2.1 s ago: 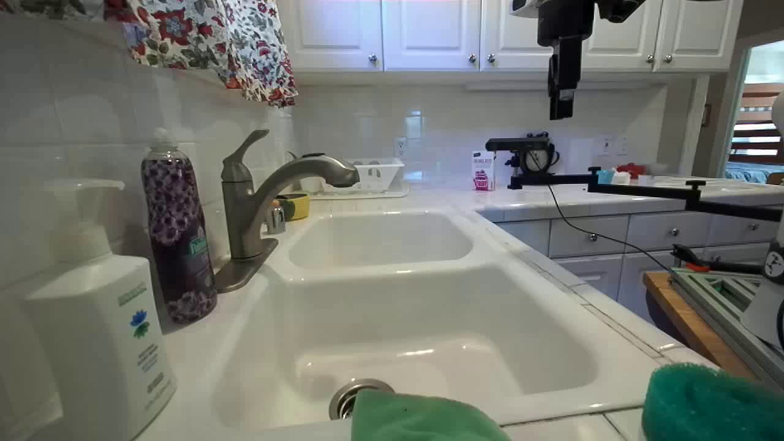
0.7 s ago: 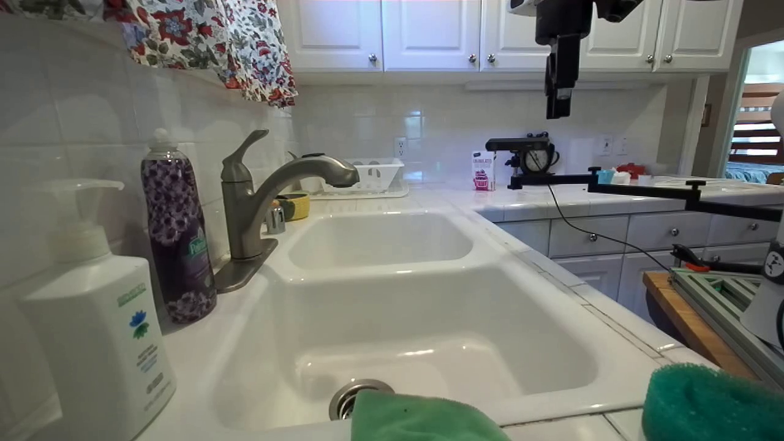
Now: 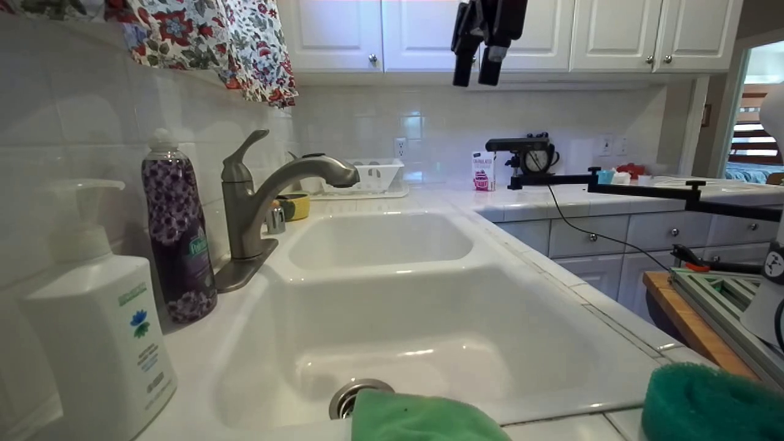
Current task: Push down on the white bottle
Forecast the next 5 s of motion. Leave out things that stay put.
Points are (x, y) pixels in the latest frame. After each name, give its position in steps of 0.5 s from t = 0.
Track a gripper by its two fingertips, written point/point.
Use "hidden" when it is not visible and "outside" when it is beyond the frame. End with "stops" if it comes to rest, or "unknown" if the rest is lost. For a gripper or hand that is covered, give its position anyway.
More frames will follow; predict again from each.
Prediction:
gripper: (461, 85)/(486, 85) (389, 38)/(433, 37) (372, 16)/(423, 10) (336, 19)/(374, 15) (235, 39)/(255, 34) (155, 37)/(162, 32) (134, 74)/(134, 74) (112, 108)/(112, 108) (83, 132)/(83, 132) (80, 170)/(80, 170) (60, 158)/(60, 159)

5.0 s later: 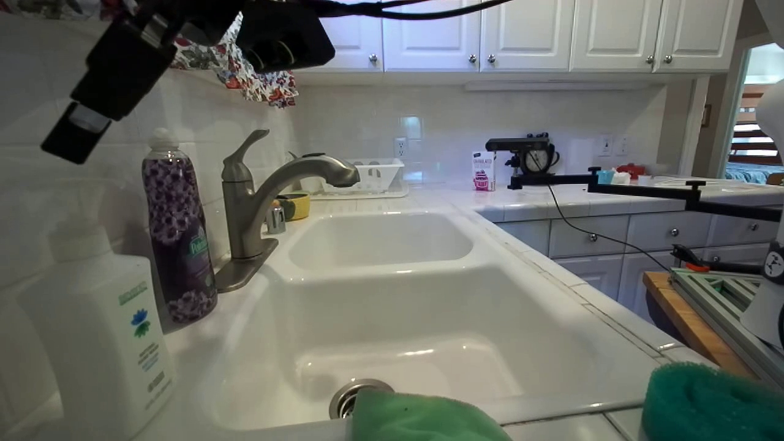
gripper: (60, 158)/(60, 159) (50, 174)/(50, 175) (44, 172)/(44, 173) (44, 174)/(44, 175) (47, 183)/(47, 183) (51, 191)/(51, 191) (53, 199)/(53, 199) (53, 199)/(53, 199) (36, 184)/(37, 184) (17, 154)/(17, 154) (44, 119)/(45, 119)

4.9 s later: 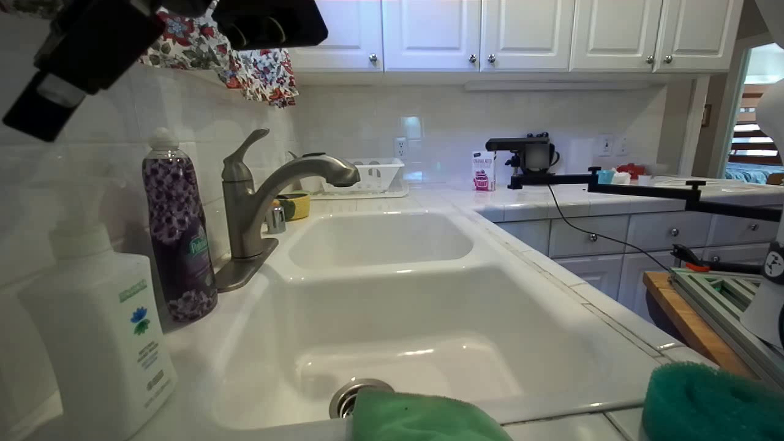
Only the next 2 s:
gripper: (25, 136)/(26, 136) (158, 43)/(159, 43) (335, 49)/(366, 31) (372, 47)/(437, 5) (373, 47)/(441, 3)

